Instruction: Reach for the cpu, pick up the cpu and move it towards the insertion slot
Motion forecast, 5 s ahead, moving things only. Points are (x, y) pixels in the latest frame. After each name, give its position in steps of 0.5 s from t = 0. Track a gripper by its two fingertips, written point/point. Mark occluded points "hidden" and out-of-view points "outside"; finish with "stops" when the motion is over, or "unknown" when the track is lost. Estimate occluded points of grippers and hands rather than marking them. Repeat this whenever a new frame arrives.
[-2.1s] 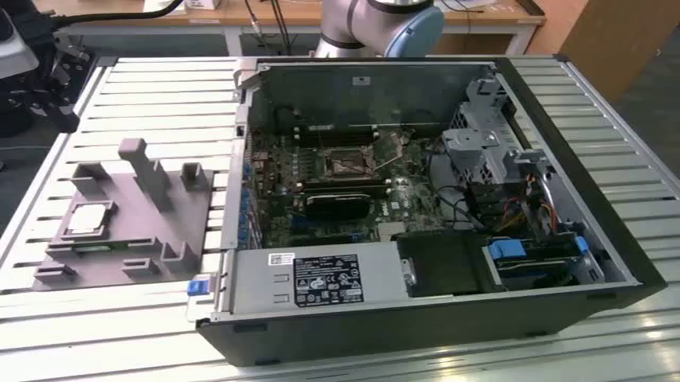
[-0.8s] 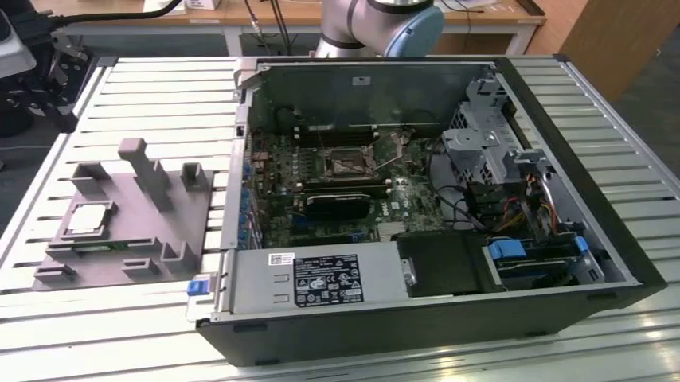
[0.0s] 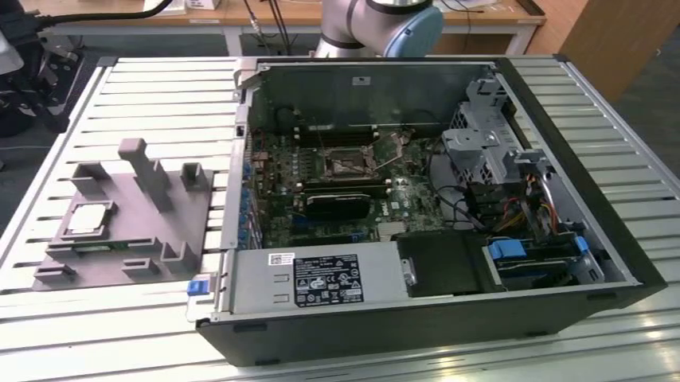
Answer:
gripper: (70, 128)/(70, 128) (64, 128)/(64, 128) (58, 128)/(58, 128) (52, 129)/(51, 129) (41, 129)/(40, 129) (36, 129)/(26, 130) (44, 130)/(18, 131) (53, 132)/(8, 134) (60, 137)/outside (66, 142)/outside (68, 147)/(4, 151)

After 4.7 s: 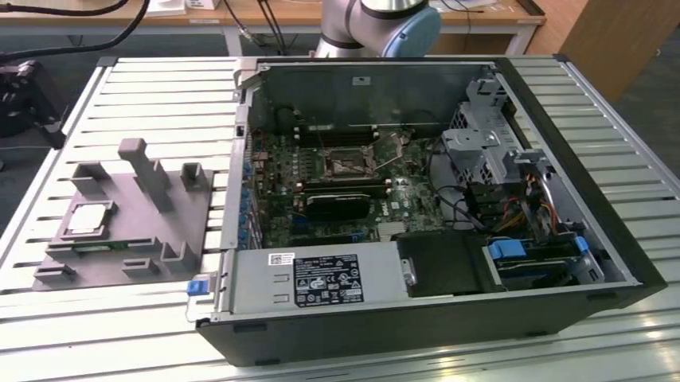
gripper: (67, 144)/(1, 147) (69, 149)/(5, 153) (72, 155)/(9, 158) (75, 160)/(13, 163) (78, 164)/(17, 168) (81, 168)/(21, 171) (84, 172)/(24, 176) (86, 176)/(28, 180) (89, 180)/(31, 184) (91, 183)/(34, 187) (93, 186)/(36, 190)

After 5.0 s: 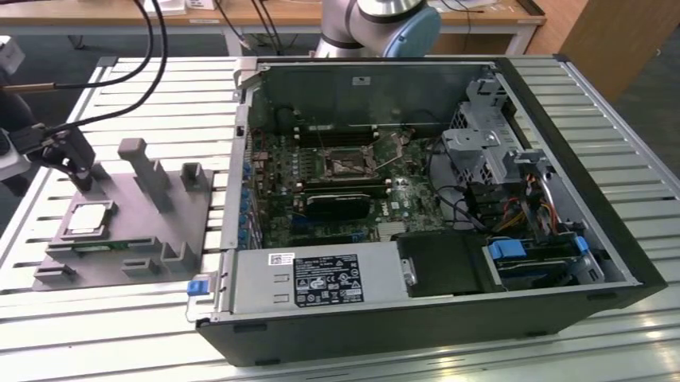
gripper: (93, 186)/(36, 190) (95, 189)/(39, 193) (98, 193)/(42, 197) (101, 196)/(46, 200) (103, 200)/(50, 204) (106, 202)/(54, 207) (109, 205)/(56, 210) (110, 208)/(59, 212) (113, 211)/(61, 215) (114, 213)/(63, 217) (116, 215)/(66, 220)

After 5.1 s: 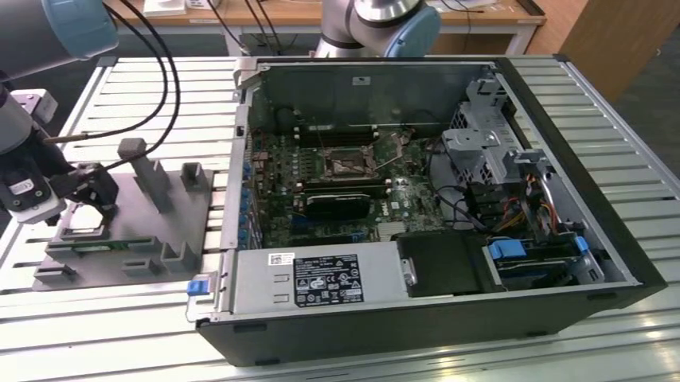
silver square CPU: (87, 218) (87, 218) (87, 218) (87, 218) (87, 218) (87, 218) (87, 218) (85, 215) (81, 211) (77, 207) (72, 202)
gripper: (116, 215)/(66, 220) (118, 216)/(68, 220) (119, 215)/(69, 220) (117, 216)/(73, 220) (115, 216)/(75, 220) (114, 216)/(77, 220) (111, 217)/(81, 220) (110, 216)/(79, 219) (106, 211)/(75, 214) (102, 207)/(71, 210) (99, 202)/(67, 205)

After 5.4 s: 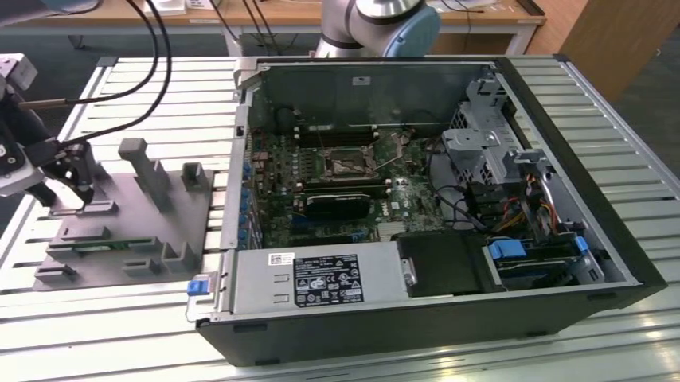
silver square CPU: (69, 198) (64, 193) (58, 188) (53, 181) (45, 175) (37, 167) (29, 158) (20, 150) (11, 141) (5, 129) (0, 119)
gripper: (95, 198)/(62, 201) (91, 193)/(57, 196) (86, 188)/(52, 190) (81, 182)/(47, 185) (76, 175)/(40, 178) (69, 167)/(32, 170) (62, 159)/(24, 162) (55, 151)/(16, 154) (47, 141)/(6, 143) (37, 129)/outside (26, 116)/outside

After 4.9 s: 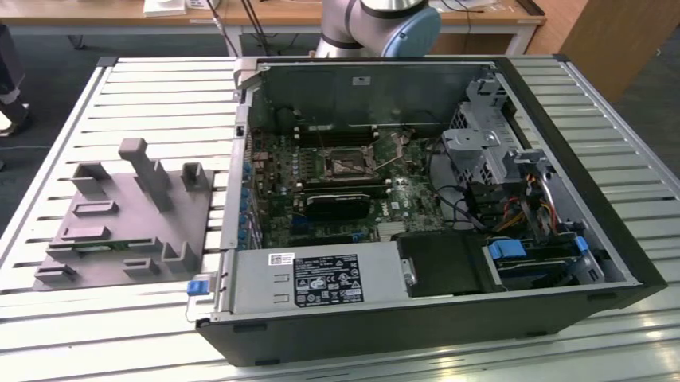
silver square CPU: (0, 120) (0, 115) (0, 110) (2, 106) (13, 106) (27, 105) (41, 104) (55, 102) (69, 100) (85, 99) (95, 98)
gripper: (28, 119)/outside (21, 109)/outside (24, 107)/outside (36, 106)/outside (50, 106)/(6, 108) (63, 105)/(20, 107) (77, 104)/(34, 106) (91, 103)/(48, 105) (104, 101)/(62, 103) (118, 99)/(77, 101) (132, 98)/(92, 100)

